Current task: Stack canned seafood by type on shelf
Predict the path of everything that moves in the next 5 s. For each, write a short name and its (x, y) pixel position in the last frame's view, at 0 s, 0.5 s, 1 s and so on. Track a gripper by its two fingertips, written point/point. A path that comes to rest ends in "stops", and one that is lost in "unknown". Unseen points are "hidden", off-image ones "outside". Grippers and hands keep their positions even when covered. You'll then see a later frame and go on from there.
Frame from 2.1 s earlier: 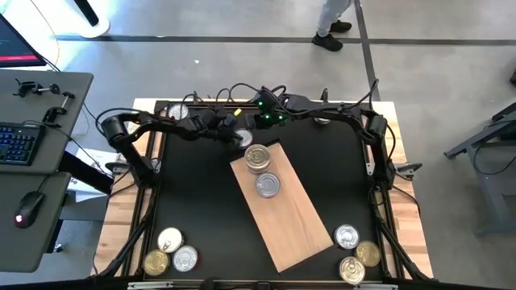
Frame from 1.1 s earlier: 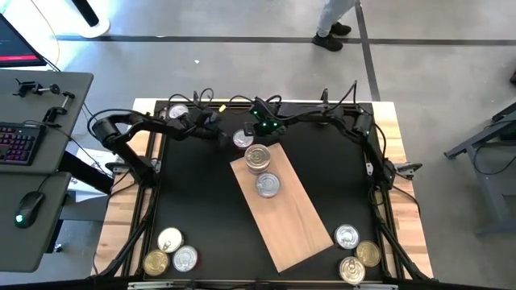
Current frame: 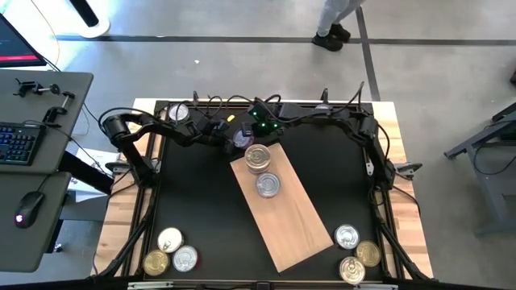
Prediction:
left gripper: (237, 145)/(232, 155) (239, 147)/(234, 155) (240, 147)/(235, 155) (245, 145)/(240, 154) (243, 142)/(239, 149) (239, 137)/(235, 143) (235, 133)/(232, 137) (236, 134)/(233, 137) (238, 137)/(235, 140) (241, 146)/(238, 149) (241, 141)/(238, 146)
right gripper: (244, 130)/(249, 138) (241, 132)/(248, 141) (237, 133)/(247, 143) (239, 137)/(251, 143) (242, 136)/(254, 143) (244, 137)/(257, 143) (246, 137)/(259, 143) (246, 130)/(256, 138) (246, 122)/(252, 130) (244, 131)/(249, 140) (244, 134)/(251, 143)

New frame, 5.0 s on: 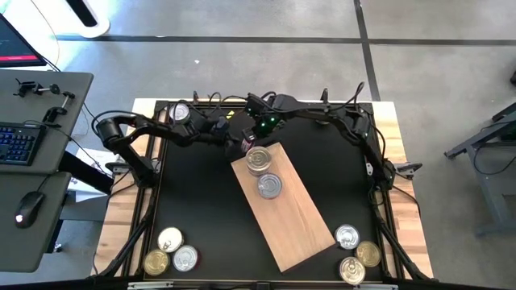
pink-labelled can with silver lid: (248, 144) (248, 143) (248, 143) (248, 143) (248, 144) (248, 145) (248, 146) (248, 146) (248, 143) (245, 136) (246, 133)
left gripper: (241, 141)/(238, 146) (245, 139)/(242, 143) (250, 140)/(244, 145) (251, 142)/(245, 148) (246, 143)/(241, 147) (238, 142)/(235, 145) (231, 140)/(229, 143) (230, 140)/(229, 143) (230, 139)/(229, 142) (230, 137)/(228, 140) (231, 133)/(229, 137)
right gripper: (244, 134)/(251, 143) (244, 135)/(252, 143) (242, 142)/(255, 146) (241, 146)/(255, 146) (242, 145)/(256, 146) (245, 143)/(257, 147) (248, 141)/(259, 147) (248, 141)/(258, 148) (246, 137)/(257, 147) (242, 129)/(253, 141) (239, 125)/(250, 136)

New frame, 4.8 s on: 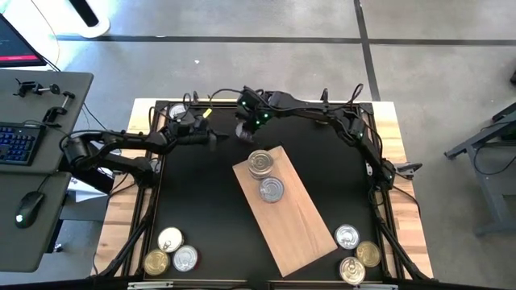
wooden shelf: (284, 209) (284, 209) (285, 208) (287, 207) (289, 206) (290, 206) (290, 206) (290, 206) (298, 216) (302, 220) (302, 220)
gold-lidded can: (260, 164) (260, 164) (261, 163) (262, 163) (263, 164) (263, 164) (264, 164) (264, 164) (281, 181) (288, 188) (289, 188)
silver-lidded can: (271, 190) (271, 190) (272, 189) (274, 188) (275, 188) (276, 188) (277, 188) (277, 188) (292, 207) (298, 216) (299, 217)
left gripper: (230, 135)/(228, 139) (233, 130)/(231, 134) (240, 132)/(238, 136) (245, 133)/(243, 136) (246, 131)/(244, 134) (245, 132)/(244, 134) (245, 133)/(243, 135) (244, 134)/(243, 136) (240, 122)/(238, 125) (239, 119)/(238, 121) (243, 120)/(242, 123)
right gripper: (239, 125)/(251, 137) (239, 126)/(248, 134) (242, 121)/(252, 126) (245, 115)/(257, 119) (247, 111)/(261, 117) (249, 110)/(263, 117) (247, 111)/(261, 117) (243, 114)/(256, 119) (253, 135)/(268, 145) (276, 152)/(291, 168) (316, 219)/(335, 232)

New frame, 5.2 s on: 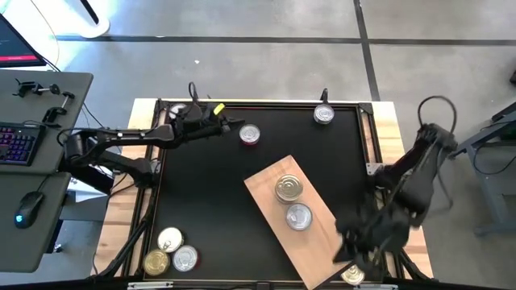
pink-labelled can with silver lid: (250, 135) (250, 135) (250, 135) (249, 134) (248, 133) (248, 133) (248, 133) (248, 133) (239, 134) (215, 138) (222, 168)
wooden shelf: (302, 220) (297, 212) (292, 204) (286, 187) (285, 174) (290, 175) stops
gold-lidded can: (289, 188) (284, 181) (280, 174) (272, 158) (270, 146) (275, 146) (277, 144) stops
silver-lidded can: (299, 217) (295, 209) (290, 201) (283, 184) (283, 170) (288, 169) stops
left gripper: (245, 120)/(244, 123) (240, 124)/(238, 128) (235, 129)/(233, 133) (235, 132)/(232, 136) (241, 134)/(238, 139) (248, 132)/(243, 139) (244, 122)/(241, 127) (244, 125)/(240, 130) (240, 127)/(231, 139) (222, 131)/(209, 143) (229, 161)/(215, 174)
right gripper: (335, 261)/(356, 270) (331, 259)/(349, 262) (327, 257)/(342, 255) (317, 243)/(332, 235) (313, 221)/(328, 212) (323, 201)/(335, 191) (322, 176)/(327, 157) (320, 162)/(321, 141) (319, 160)/(320, 139) (329, 155)/(332, 130) (356, 135)/(363, 110)

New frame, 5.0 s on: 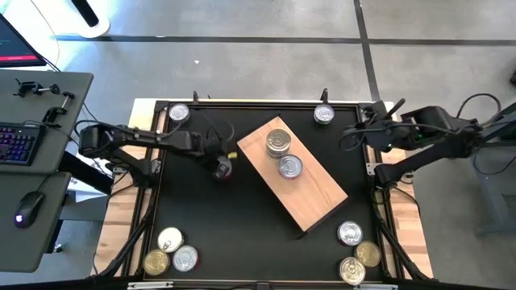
pink-labelled can with silver lid: (222, 168) (233, 195) (234, 212) (241, 225) (252, 227) (252, 227) (252, 227) (252, 227) (252, 227) stops
left gripper: (229, 161)/(215, 174) (237, 191)/(226, 204) (232, 210)/(223, 225) (236, 223)/(227, 233) (243, 226)/(238, 234) (241, 226)/(237, 234) (243, 226)/(238, 234) (245, 226)/(240, 234) (247, 225)/(242, 233) stops
right gripper: (356, 135)/(363, 110) (310, 149)/(332, 163) (248, 212)/(270, 228) (240, 240)/(255, 215) (248, 240)/(257, 215) (251, 241)/(259, 214) (251, 241)/(259, 214) (251, 240)/(259, 213) (251, 240)/(257, 213) (251, 238)/(255, 212) (252, 236)/(252, 209)

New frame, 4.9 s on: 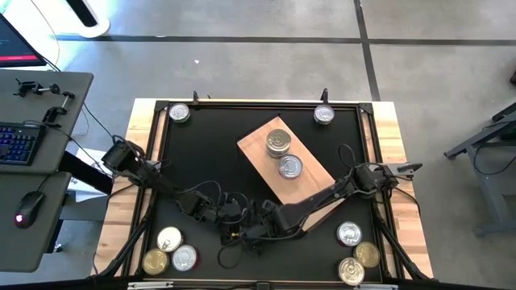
pink-labelled can with silver lid: (252, 223) (250, 220) (248, 217) (244, 214) (243, 214) (243, 215) (242, 217) (243, 216) (256, 198) (280, 168) (288, 164)
left gripper: (249, 222)/(244, 230) (233, 218)/(229, 224) (220, 216)/(217, 221) (218, 223)/(216, 225) (220, 224)/(217, 227) (220, 226)/(218, 228) (220, 226)/(218, 228) (210, 223)/(208, 226) (201, 212)/(199, 216) stops
right gripper: (252, 236)/(252, 209) (252, 232)/(249, 207) (250, 229)/(245, 204) (247, 226)/(241, 202) (246, 227)/(240, 202) (246, 227)/(238, 203) (246, 229)/(237, 204) (246, 228)/(239, 204) (249, 207)/(262, 190) (270, 174)/(291, 167) (277, 169)/(298, 163)

